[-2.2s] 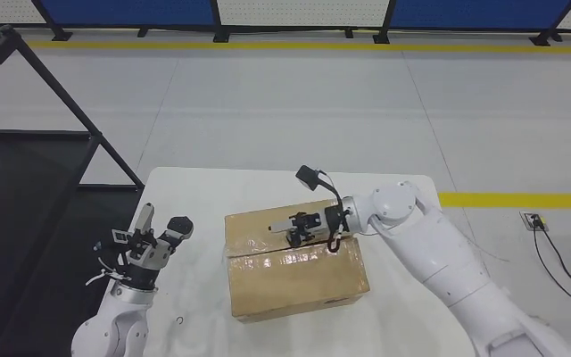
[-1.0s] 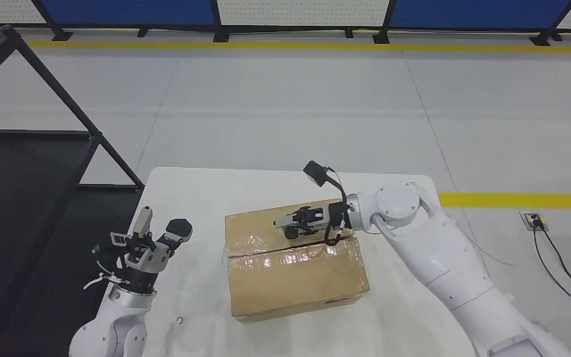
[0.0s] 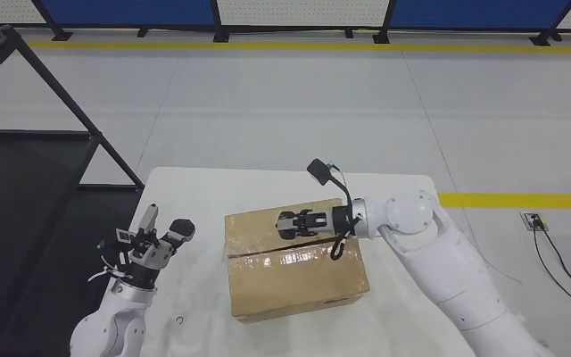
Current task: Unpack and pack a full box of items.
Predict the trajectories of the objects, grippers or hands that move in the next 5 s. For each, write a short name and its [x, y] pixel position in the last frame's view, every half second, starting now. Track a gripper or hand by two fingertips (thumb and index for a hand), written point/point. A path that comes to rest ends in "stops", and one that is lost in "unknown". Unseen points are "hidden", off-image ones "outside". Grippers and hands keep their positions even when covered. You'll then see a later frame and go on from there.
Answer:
clear packing tape strip: [283, 249] [272, 248] [257, 250] [250, 250] [236, 262] [226, 272] [219, 284] [215, 293] [210, 302] [205, 310] [200, 304]
robot's left gripper: [189, 222]/[150, 206] [192, 226]/[154, 208] [199, 231]/[164, 212] [204, 231]/[169, 213] [211, 226]/[179, 207] [227, 229]/[202, 209] [231, 230]/[208, 209] stops
robot's right gripper: [275, 226]/[275, 226] [256, 227]/[256, 227] [236, 240]/[236, 240] [239, 241]/[239, 241] [224, 264]/[224, 263] [217, 278]/[217, 278] [213, 293]/[213, 292] [207, 309]/[207, 309] [199, 322]/[200, 322] [193, 336]/[193, 335] [181, 344]/[181, 343]

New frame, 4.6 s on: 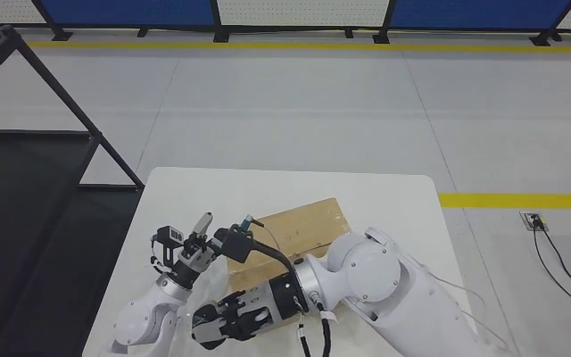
clear packing tape strip: [204, 311] [200, 302] [195, 292] [190, 283] [205, 265] [221, 247] [228, 240] [231, 241] [234, 240] [227, 232] [227, 225]
robot's left gripper: [231, 234]/[207, 213] [232, 234]/[207, 213] [222, 228]/[192, 210] [165, 218]/[112, 211] [169, 217]/[115, 211] [173, 220]/[122, 213] [178, 220]/[127, 212] [178, 219]/[126, 212] [177, 221]/[126, 215] [198, 245]/[159, 248] [219, 262]/[188, 265]
robot's right gripper: [191, 338]/[192, 337] [178, 343]/[178, 342] [175, 286]/[176, 286] [178, 282]/[178, 281] [238, 222]/[238, 222] [234, 225]/[234, 225] [226, 225]/[226, 225] [245, 223]/[245, 223] [248, 227]/[248, 227] [245, 213]/[245, 213] [236, 210]/[235, 210]

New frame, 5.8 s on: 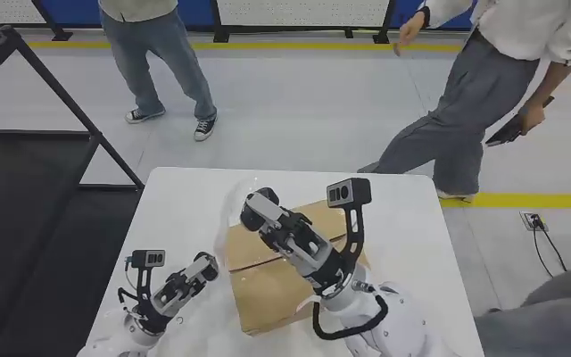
clear packing tape strip: [230, 213] [236, 214] [252, 223] [272, 242] [280, 251] [284, 253] stops
flat black handheld device: [518, 123] [327, 112] [252, 62] [37, 83] hidden hidden hidden hidden hidden hidden hidden
hand on the right: [518, 120]/[522, 134] [317, 107]/[320, 114] [239, 67]/[244, 73] [15, 79]/[21, 86] outside outside outside outside outside outside outside
robot's left gripper: [215, 256]/[206, 257] [206, 251]/[205, 251] [200, 254]/[200, 254] [205, 256]/[205, 256] [215, 262]/[215, 262] [220, 262]/[220, 261] [226, 263]/[226, 263] [227, 262]/[227, 262] [228, 263]/[228, 262] [230, 265]/[229, 265] [229, 268]/[224, 256]
robot's right gripper: [249, 195]/[249, 195] [262, 196]/[262, 196] [288, 196]/[288, 196] [323, 214]/[323, 214] [334, 225]/[334, 226] [339, 231]/[339, 231] [340, 234]/[340, 234] stops

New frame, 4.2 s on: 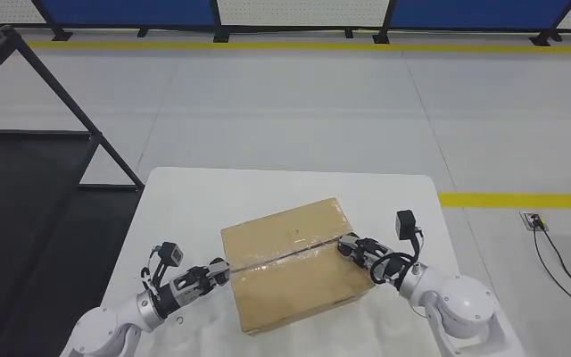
robot's left gripper: [229, 263]/[229, 263] [229, 264]/[229, 263] [229, 268]/[224, 256] [222, 267]/[216, 256] [214, 251]/[199, 237] [230, 264]/[211, 241] [223, 263]/[203, 241] [210, 266]/[189, 244] [213, 262]/[188, 241] [239, 260]/[217, 234] [250, 265]/[238, 238]
robot's right gripper: [339, 236]/[339, 237] [339, 235]/[340, 236] [338, 237]/[338, 237] [338, 237]/[338, 238] [338, 239]/[338, 239] [334, 235]/[337, 242] [335, 234]/[337, 241] [336, 234]/[336, 236] [338, 222]/[349, 252] [334, 222]/[347, 254] [331, 222]/[345, 253]

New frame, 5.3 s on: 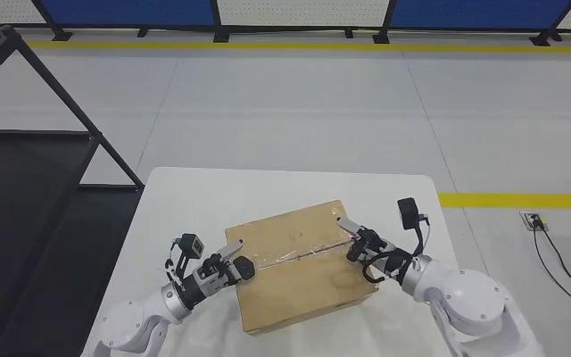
robot's left gripper: [250, 266]/[238, 240] [249, 265]/[234, 239] [249, 266]/[233, 239] [248, 266]/[231, 240] [245, 267]/[227, 241] [241, 265]/[221, 239] [200, 243]/[164, 221] [189, 245]/[150, 224] [173, 244]/[126, 226] [160, 248]/[110, 231] [160, 247]/[109, 230]
robot's right gripper: [338, 218]/[352, 249] [303, 226]/[318, 248] [269, 250]/[269, 250] [287, 252]/[287, 252] [322, 239]/[323, 239] [351, 235]/[351, 235] [329, 241]/[329, 241] [299, 252]/[299, 252] [264, 255]/[264, 256] [235, 265]/[236, 265] [219, 269]/[220, 269]

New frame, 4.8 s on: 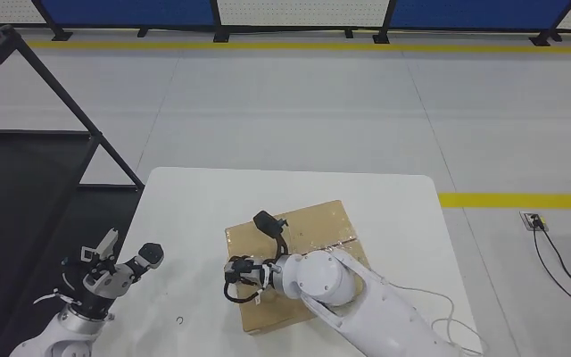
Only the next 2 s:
robot's right gripper: [224, 267]/[224, 267] [217, 254]/[217, 254] [277, 247]/[278, 248] [325, 236]/[325, 236] [380, 223]/[380, 223]

